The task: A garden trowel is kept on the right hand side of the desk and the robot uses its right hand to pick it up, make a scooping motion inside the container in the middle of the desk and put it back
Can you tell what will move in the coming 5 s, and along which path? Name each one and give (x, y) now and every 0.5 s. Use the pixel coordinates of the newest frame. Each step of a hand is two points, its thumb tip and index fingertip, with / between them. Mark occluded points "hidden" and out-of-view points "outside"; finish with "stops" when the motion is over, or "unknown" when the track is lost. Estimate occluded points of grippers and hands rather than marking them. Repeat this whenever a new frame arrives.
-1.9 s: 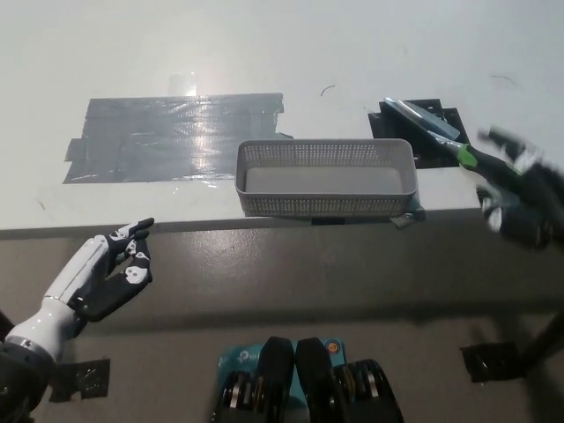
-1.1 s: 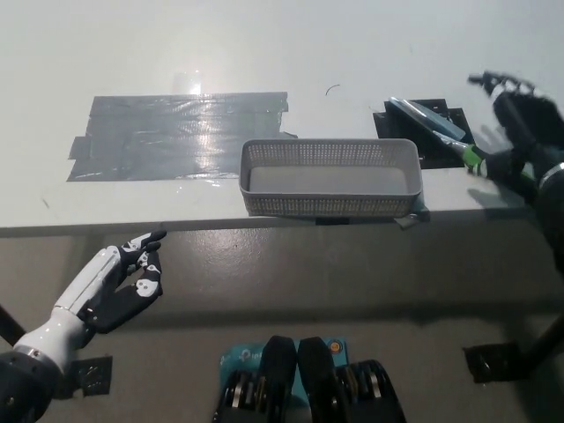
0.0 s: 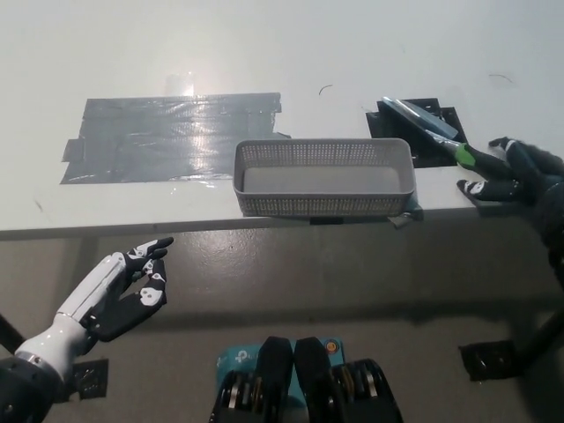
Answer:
garden trowel with black and green handle: (456, 147) (449, 144) (451, 157) (469, 160) (468, 159) (472, 159) (461, 157) (453, 156) (456, 157) stops
left robot hand: (159, 259)/(174, 239) (164, 262)/(180, 241) (167, 265)/(183, 245) (170, 272)/(187, 250) (173, 277)/(189, 253) (176, 281)/(191, 257) (176, 284)/(191, 261) (171, 287)/(187, 263) (170, 290)/(186, 266) stops
right robot hand: (457, 183)/(489, 144) (440, 173)/(442, 135) (460, 167)/(447, 138) (464, 170)/(471, 135) (468, 166)/(469, 128) (480, 163)/(488, 113) (502, 137)/(512, 75) (492, 115)/(512, 39) (427, 154)/(467, 96) (406, 181)/(449, 136) (416, 174)/(449, 122)

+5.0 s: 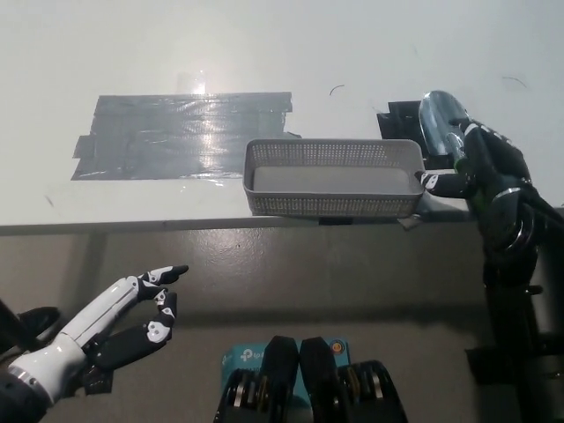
garden trowel with black and green handle: (459, 159) (455, 156) (449, 153) (441, 156) (457, 155) (445, 156) (444, 156) (442, 156) (443, 156) (437, 157) (443, 155)
left robot hand: (172, 293)/(189, 268) (174, 294)/(190, 271) (172, 294)/(189, 270) (173, 294)/(190, 270) (174, 294)/(192, 270) (175, 293)/(193, 269) (175, 293)/(192, 268) (174, 289)/(191, 264) (175, 285)/(193, 260) stops
right robot hand: (416, 174)/(449, 122) (454, 169)/(467, 118) (462, 189)/(474, 147) (476, 183)/(474, 156) (491, 167)/(491, 138) (481, 148)/(476, 114) (451, 163)/(447, 104) (467, 195)/(464, 119) (447, 211)/(457, 137) (440, 209)/(465, 142) (449, 193)/(470, 130)

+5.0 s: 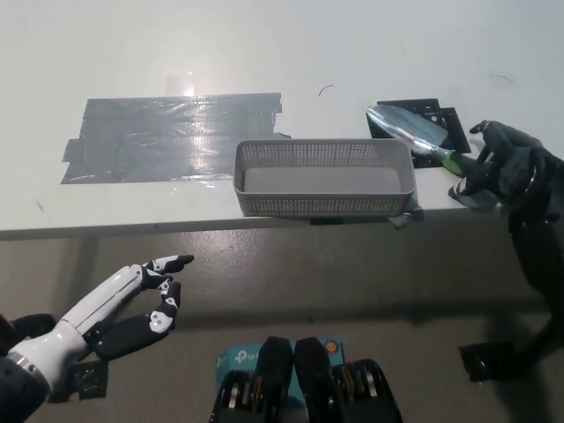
garden trowel with black and green handle: (443, 155) (440, 158) (445, 155) (445, 148) (441, 144) (490, 64) (494, 43) (463, 100) (455, 155) (463, 145) (466, 138)
left robot hand: (176, 282)/(194, 257) (180, 278)/(198, 255) (184, 276)/(201, 252) (184, 278)/(201, 253) (178, 295)/(196, 271) (175, 305)/(193, 280) (173, 315)/(191, 289) (172, 319)/(190, 294) (172, 321)/(190, 295) (174, 320)/(192, 295) (177, 312)/(195, 287)
right robot hand: (449, 193)/(470, 130) (444, 191)/(458, 131) (445, 181)/(456, 140) (444, 174)/(453, 143) (438, 173)/(447, 136) (494, 95)/(500, 59) (503, 69)/(503, 35) (483, 117)/(476, 79) (484, 167)/(470, 127) (496, 150)/(471, 118) (502, 139)/(469, 113)

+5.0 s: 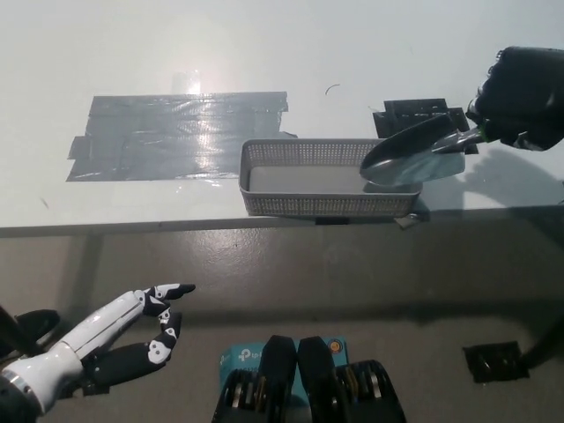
garden trowel with black and green handle: (466, 138) (472, 124) (432, 124) (419, 148) (407, 162) (389, 167) (372, 167) (370, 160) (379, 152) (406, 140) (474, 95)
left robot hand: (177, 312)/(195, 287) (181, 314)/(199, 288) (187, 308)/(206, 281) (194, 299)/(213, 271) (203, 301)/(223, 273) (214, 309)/(235, 283) (227, 320)/(248, 298) (236, 330)/(255, 308) (239, 341)/(256, 319) (233, 363)/(250, 342) (220, 370)/(238, 349)
right robot hand: (502, 139)/(469, 113) (512, 123)/(475, 100) (477, 123)/(434, 103) (461, 150)/(421, 125) (444, 171)/(407, 148) (422, 181)/(388, 159) (402, 177)/(371, 153) (397, 174)/(375, 144) (396, 172)/(389, 138) (411, 167)/(418, 129) (464, 122)/(479, 82)

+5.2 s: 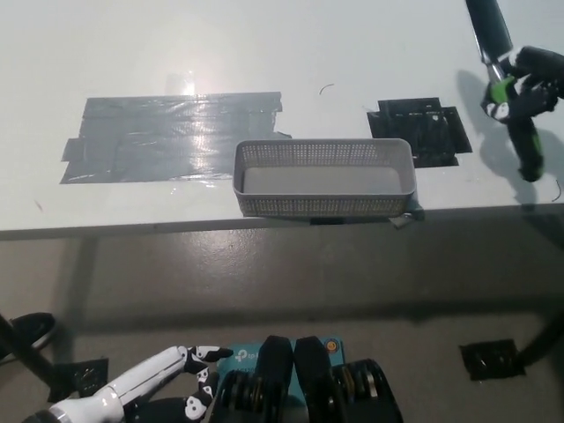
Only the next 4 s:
garden trowel with black and green handle: (501, 78) (480, 130) (458, 143) (449, 146) stops
left robot hand: (215, 373)/(233, 352) (213, 370)/(231, 348) (208, 375)/(227, 354) (203, 382)/(222, 360) (201, 380)/(220, 360) (197, 382)/(216, 360) (196, 381)/(214, 359) (194, 373)/(213, 351) (194, 362)/(211, 341)
right robot hand: (485, 104)/(503, 63) (481, 160)/(480, 118) (463, 167)/(462, 130) (464, 161)/(451, 127) (459, 157)/(447, 117) (467, 127)/(453, 64) (484, 131)/(478, 62) (470, 231)/(465, 182) (453, 295)/(442, 256)

